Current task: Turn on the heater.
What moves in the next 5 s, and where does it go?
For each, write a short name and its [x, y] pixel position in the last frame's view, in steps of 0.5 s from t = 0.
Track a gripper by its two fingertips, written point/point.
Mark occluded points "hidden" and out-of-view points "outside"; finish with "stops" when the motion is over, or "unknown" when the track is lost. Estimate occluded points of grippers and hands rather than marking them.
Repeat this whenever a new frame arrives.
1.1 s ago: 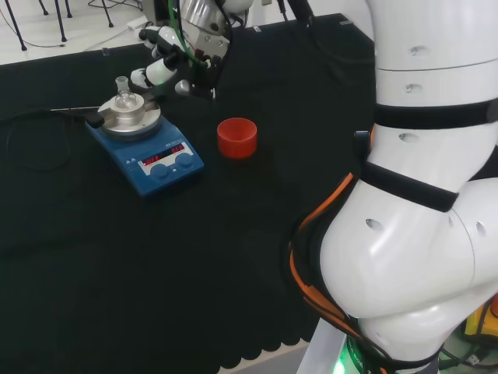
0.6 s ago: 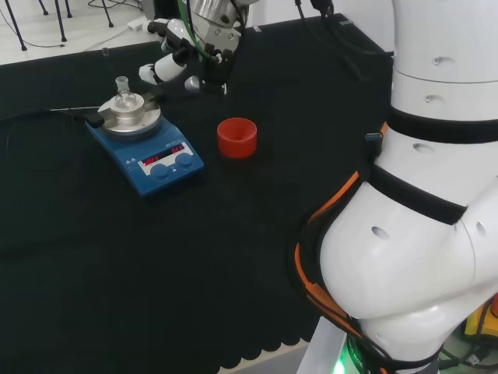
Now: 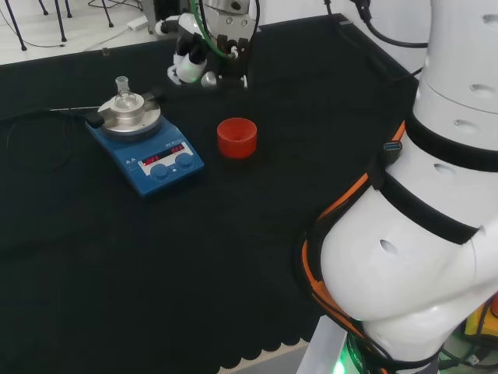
robot gripper: [160, 29]/[172, 76] [170, 57]/[193, 100] [171, 77]/[195, 118] [167, 91]/[198, 124] [161, 111]/[195, 138] [158, 126]/[196, 147] [159, 136]/[198, 152] [159, 143]/[197, 158] [157, 147]/[194, 162] [156, 151]/[193, 166] [156, 156]/[192, 171]

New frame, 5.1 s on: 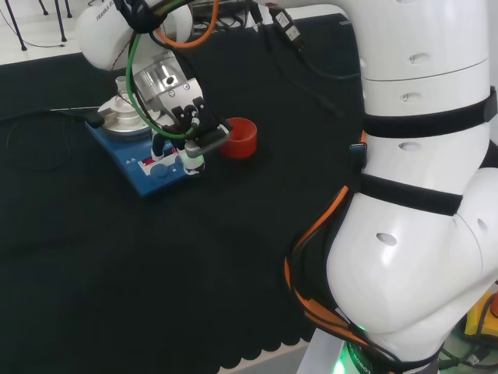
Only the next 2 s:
robot gripper: [156, 157]/[192, 172] [156, 161]/[191, 175] [156, 163]/[191, 177] [156, 164]/[191, 178] [155, 168]/[190, 182]

